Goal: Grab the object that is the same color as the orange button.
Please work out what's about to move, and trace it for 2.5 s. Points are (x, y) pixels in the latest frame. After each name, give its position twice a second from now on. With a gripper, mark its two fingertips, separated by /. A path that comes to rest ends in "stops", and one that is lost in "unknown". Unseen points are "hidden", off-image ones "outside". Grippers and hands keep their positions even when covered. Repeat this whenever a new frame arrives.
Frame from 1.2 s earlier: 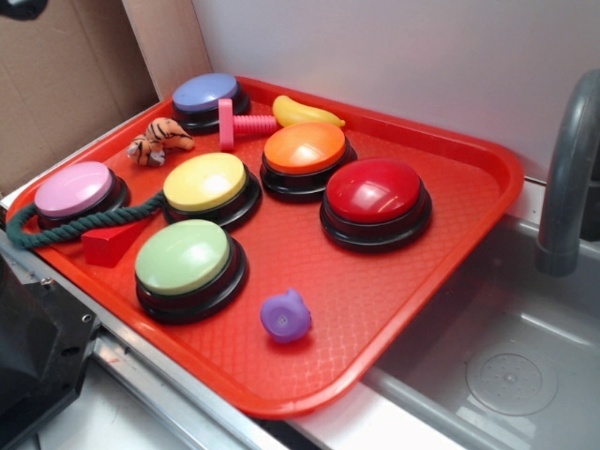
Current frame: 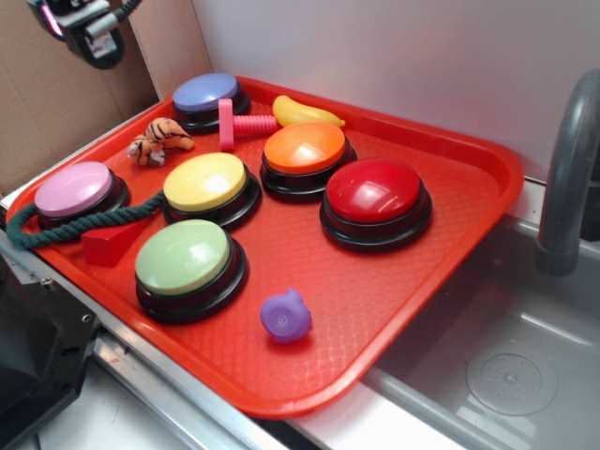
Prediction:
orange striped toy tiger: (160, 142) (159, 141) (157, 140) (156, 140) (156, 142) (148, 136)
robot's right gripper: (80, 41)/(114, 62) (130, 77)/(156, 93) (145, 107)/(172, 127) (148, 131)/(174, 150) (153, 145)/(176, 162) (148, 142)/(167, 153)

